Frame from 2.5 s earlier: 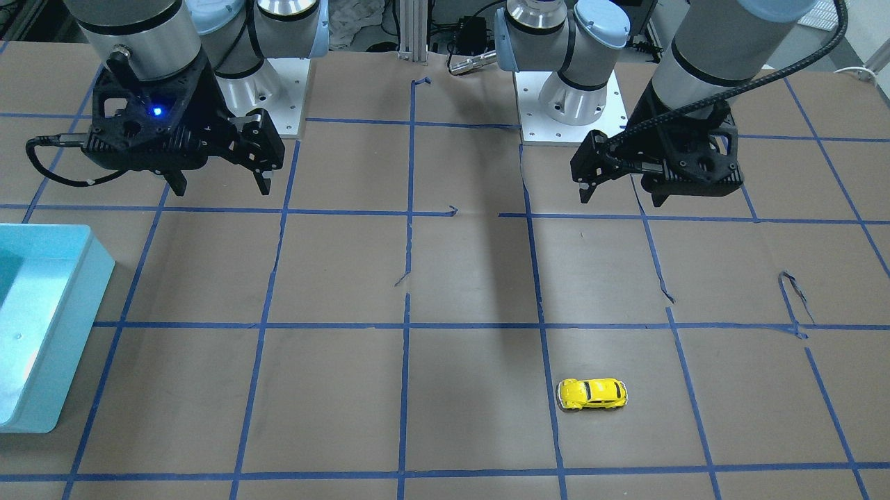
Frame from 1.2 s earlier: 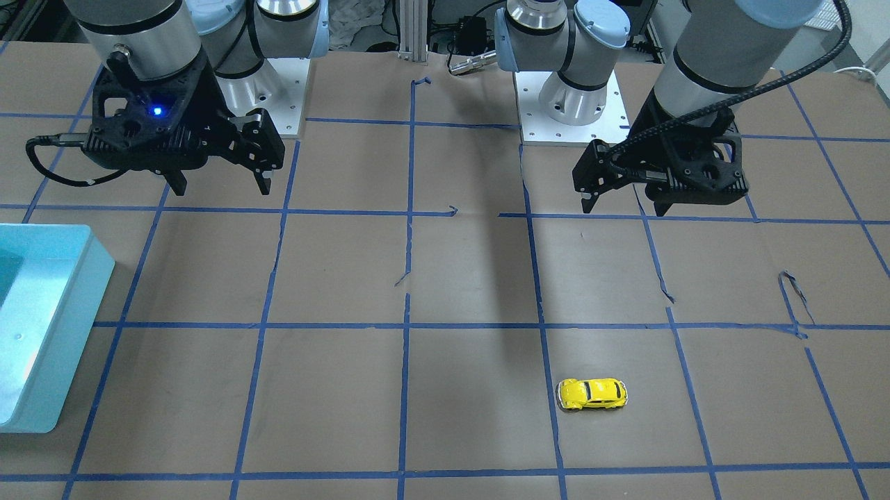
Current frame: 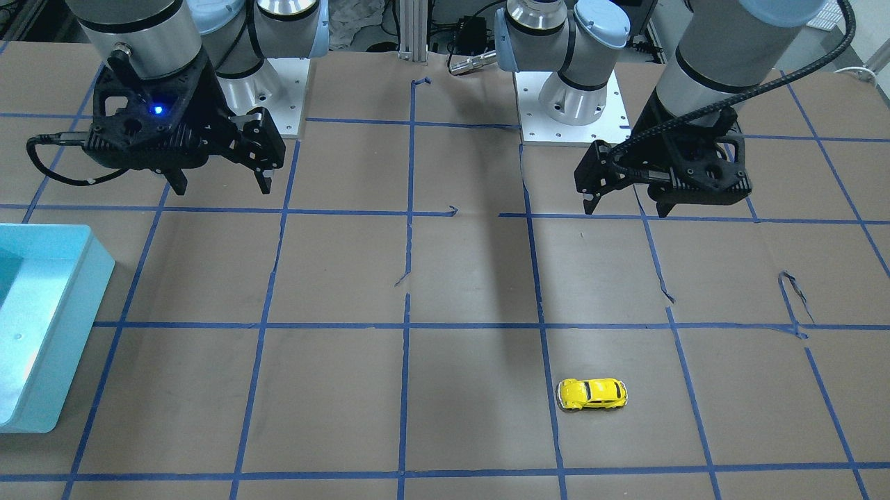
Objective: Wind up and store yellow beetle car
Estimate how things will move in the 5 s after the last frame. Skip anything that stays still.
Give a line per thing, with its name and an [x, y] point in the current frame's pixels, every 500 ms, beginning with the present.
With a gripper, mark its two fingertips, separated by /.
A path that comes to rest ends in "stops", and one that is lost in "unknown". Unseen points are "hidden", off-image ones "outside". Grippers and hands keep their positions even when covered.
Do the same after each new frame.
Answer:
robot's left gripper: [655, 212]/[589, 209] [656, 216]/[590, 214] [667, 232]/[601, 234] [664, 241]/[614, 267] [637, 284]/[621, 334] [621, 330]/[622, 385] [603, 352]/[612, 406] [593, 356]/[599, 409] [590, 359]/[595, 408] [593, 378]/[596, 406] [596, 385]/[599, 410]

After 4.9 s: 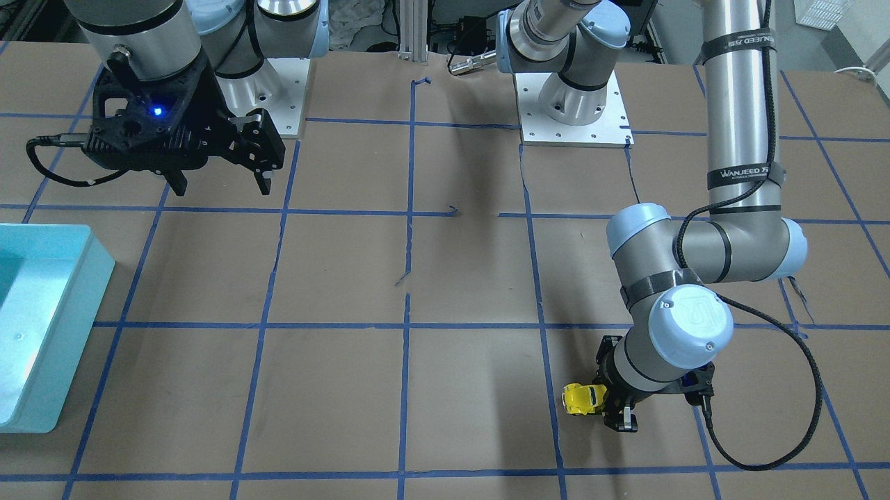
yellow beetle toy car: [597, 399] [580, 394] [563, 388] [562, 387] [576, 389] [591, 390] [606, 391] [621, 391] [617, 391] [571, 388] [525, 385]
robot's left gripper: [596, 384]/[599, 409] [570, 385]/[573, 409] [558, 374]/[560, 399] [558, 373]/[560, 397] [575, 376]/[576, 400] [590, 377]/[592, 401] [607, 377]/[609, 401] [621, 378]/[624, 402] [635, 378]/[638, 402] [637, 377]/[641, 405] [639, 361]/[646, 412]

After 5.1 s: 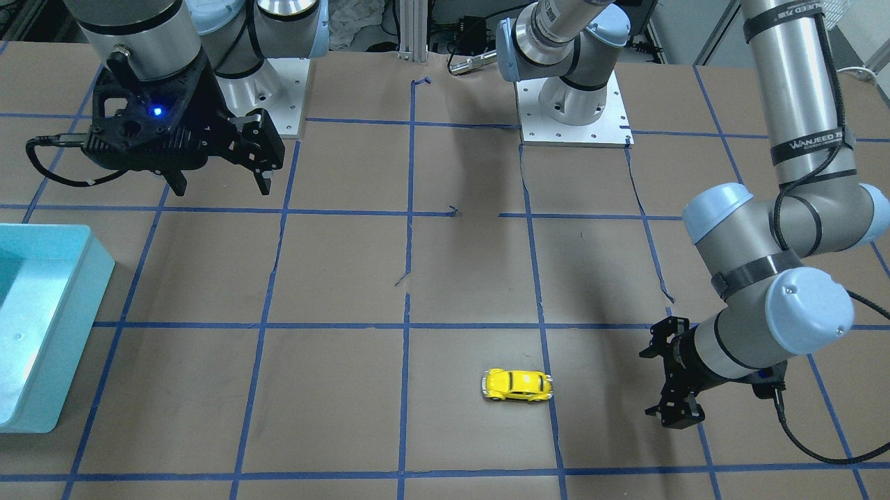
yellow beetle toy car: [517, 385] [314, 375] [168, 369] [129, 367] [117, 367] stops
robot's left gripper: [644, 358]/[649, 410] [689, 325]/[669, 374] [709, 276]/[665, 309] [690, 250]/[636, 273] [679, 246]/[613, 249] [640, 222]/[572, 219] [635, 212]/[568, 208] [633, 208]/[567, 205] [630, 203]/[565, 200] stops
robot's right gripper: [264, 188]/[187, 189] [264, 188]/[188, 189] [264, 188]/[188, 189] [264, 188]/[187, 189] [259, 190]/[182, 190] [244, 195]/[166, 199] [236, 217]/[161, 231] [210, 258]/[157, 299] [163, 292]/[138, 342] [123, 335]/[113, 385] [121, 348]/[114, 393]

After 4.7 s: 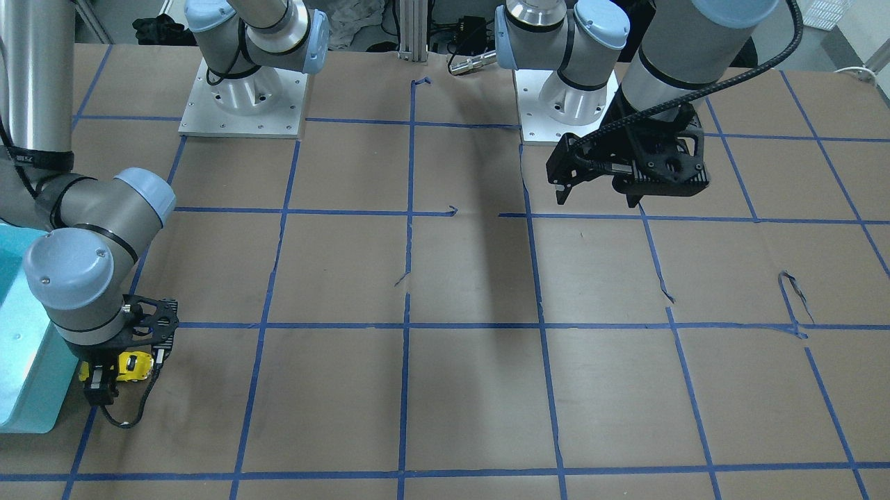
yellow beetle toy car: [117, 367] [114, 369] [108, 370] [62, 355] [17, 341] [4, 343] stops
robot's left gripper: [625, 203]/[562, 200] [625, 203]/[562, 201] [633, 205]/[570, 203] [637, 206]/[573, 205] [637, 207]/[573, 207] [640, 209]/[577, 209] [645, 210]/[582, 211] [645, 215]/[581, 217] [646, 211]/[581, 211] [655, 207]/[590, 209] [661, 202]/[596, 205]
robot's right gripper: [121, 343]/[112, 392] [122, 348]/[115, 392] [117, 355]/[112, 380] [98, 339]/[90, 365] [17, 328]/[6, 357] outside [7, 327]/outside [5, 288]/outside [79, 255]/[5, 299] [202, 230]/[123, 246] [260, 226]/[185, 222]

